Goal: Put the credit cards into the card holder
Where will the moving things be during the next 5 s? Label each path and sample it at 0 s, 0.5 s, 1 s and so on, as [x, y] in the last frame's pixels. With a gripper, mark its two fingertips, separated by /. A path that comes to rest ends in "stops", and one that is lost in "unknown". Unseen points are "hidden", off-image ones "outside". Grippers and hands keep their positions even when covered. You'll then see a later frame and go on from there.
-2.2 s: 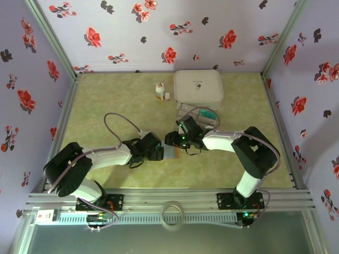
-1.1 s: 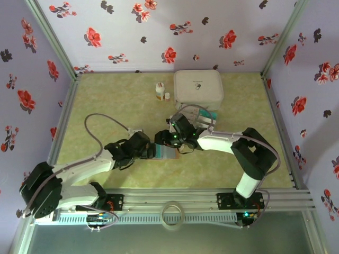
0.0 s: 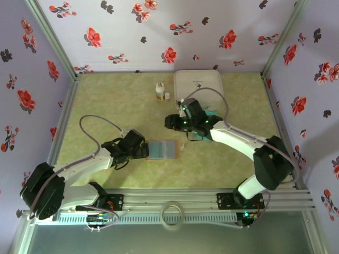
teal credit card: [203, 134] [203, 134] [203, 134] [203, 134] [203, 135] [202, 135] hidden hidden [179, 136] [170, 138] [167, 140]
robot's right gripper: [166, 123]/[173, 124] [196, 129]/[204, 128] [199, 131]/[206, 129] [199, 132]/[205, 130] [199, 133]/[203, 131] [199, 134]/[202, 132] [198, 132]/[198, 132] [192, 123]/[192, 123] [182, 136]/[182, 136] [174, 137]/[174, 137] [171, 138]/[171, 138]

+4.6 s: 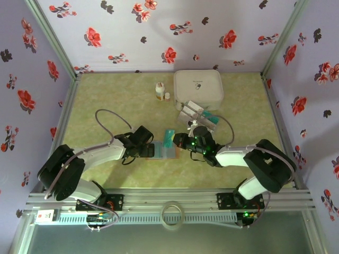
teal credit card: [168, 138] [167, 140] [166, 142] [165, 145] [164, 148] [164, 150] [162, 150] [159, 150] [157, 150] stops
robot's left gripper: [131, 150]/[150, 150] [130, 152]/[148, 152] [130, 152]/[148, 152] [130, 152]/[148, 152] [130, 152]/[148, 152] [130, 152]/[148, 152] [130, 152]/[149, 152] [130, 152]/[149, 152] [124, 150]/[143, 148] [121, 153]/[140, 152] [122, 152]/[141, 151]
robot's right gripper: [173, 137]/[173, 137] [171, 139]/[171, 139] [170, 140]/[170, 140] [170, 143]/[170, 143] [168, 147]/[168, 147] [169, 149]/[169, 149] [166, 149]/[166, 149] [161, 147]/[164, 148] [161, 143]/[168, 144] [167, 147]/[167, 147] [165, 148]/[165, 148]

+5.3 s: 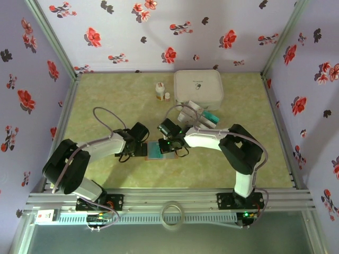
robot's left gripper: [123, 152]/[141, 151] [123, 152]/[142, 151] [123, 152]/[142, 151] [120, 151]/[139, 149] [121, 152]/[139, 150] [120, 150]/[139, 148] [121, 143]/[140, 141] [121, 144]/[140, 142] [122, 144]/[141, 142] [122, 145]/[141, 143] [127, 150]/[146, 149]
robot's right gripper: [163, 149]/[163, 149] [160, 149]/[160, 149] [158, 150]/[158, 150] [159, 146]/[159, 146] [159, 147]/[159, 147] [166, 131]/[172, 130] [194, 123]/[202, 121] [198, 126]/[205, 124] [199, 128]/[204, 126] [197, 128]/[204, 125] [177, 139]/[180, 139]

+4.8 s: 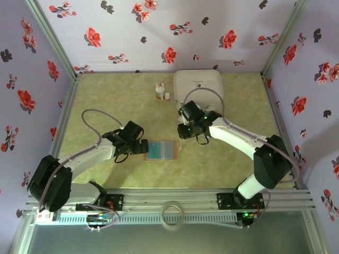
robot's left gripper: [125, 149]/[144, 147] [127, 150]/[145, 149] [126, 151]/[144, 150] [125, 153]/[144, 153] [126, 153]/[144, 153] [126, 153]/[144, 153] [126, 153]/[145, 153] [126, 154]/[145, 153] [126, 154]/[145, 153] [126, 154]/[145, 153] [118, 153]/[137, 150]
robot's right gripper: [182, 132]/[187, 131] [170, 143]/[175, 143] [169, 145]/[175, 144] [168, 146]/[175, 146] [168, 147]/[176, 147] [169, 148]/[177, 148] [168, 148]/[176, 148] [167, 147]/[175, 147] [167, 147]/[174, 147] [160, 149]/[168, 148] [148, 146]/[156, 146]

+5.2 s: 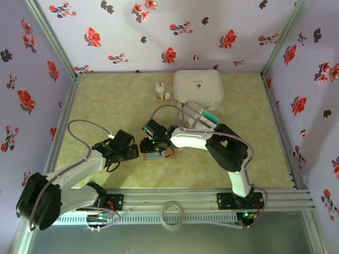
robot's left gripper: [114, 155]/[133, 151] [114, 157]/[133, 153] [122, 152]/[141, 149] [129, 150]/[148, 150] [128, 151]/[146, 151] [127, 149]/[146, 149] stops
robot's right gripper: [144, 149]/[151, 148] [143, 146]/[151, 145] [158, 143]/[166, 142] [164, 147]/[172, 146] [167, 143]/[175, 142] [191, 125]/[200, 123] [200, 125]/[208, 122] [201, 127]/[208, 125] [202, 128]/[207, 126] [202, 128]/[203, 127] [200, 127]/[200, 127]

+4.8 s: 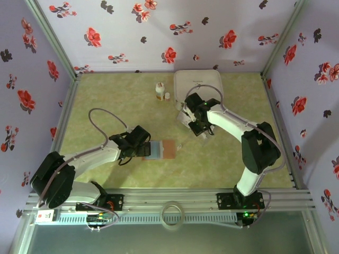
white patterned credit card: [203, 129] hidden [177, 141] [169, 140] [165, 141] [163, 143] [161, 145] [161, 148] [161, 150] [159, 150] [156, 150]
robot's right gripper: [200, 129]/[200, 129] [195, 124]/[195, 124] [181, 140]/[181, 140] [172, 139]/[172, 139] [168, 141]/[168, 141] [166, 143]/[166, 143] [165, 145]/[165, 145] [166, 148]/[166, 148] [166, 150]/[166, 150] [165, 150]/[165, 150] [161, 150]/[161, 150]

